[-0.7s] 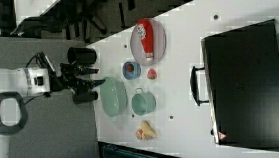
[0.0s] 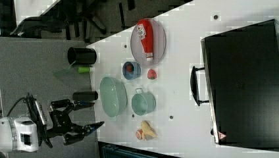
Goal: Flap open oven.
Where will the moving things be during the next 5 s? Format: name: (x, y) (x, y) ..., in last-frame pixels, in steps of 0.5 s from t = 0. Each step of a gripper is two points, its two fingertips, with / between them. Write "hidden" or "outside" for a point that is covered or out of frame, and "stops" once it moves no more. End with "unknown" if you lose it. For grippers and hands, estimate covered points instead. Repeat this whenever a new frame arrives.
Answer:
oven door with black handle: (203, 86) (203, 86) (203, 86) (203, 86) (203, 86) (203, 86) (203, 86) (202, 86) (198, 85) stops
black robot gripper: (94, 104)/(104, 123) (109, 102)/(116, 114) (125, 100)/(128, 105) (151, 97)/(152, 100) (181, 93)/(180, 95) (205, 90)/(203, 91) (205, 89)/(204, 91) (202, 89)/(200, 89) (192, 88)/(190, 88) (186, 87)/(185, 87) (188, 89)/(186, 89)

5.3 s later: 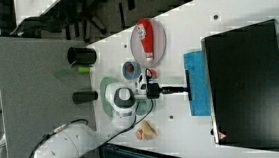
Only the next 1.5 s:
black robot gripper: (189, 89)/(187, 90) (163, 80)/(162, 79) (137, 90)/(137, 91) (112, 100)/(113, 103)

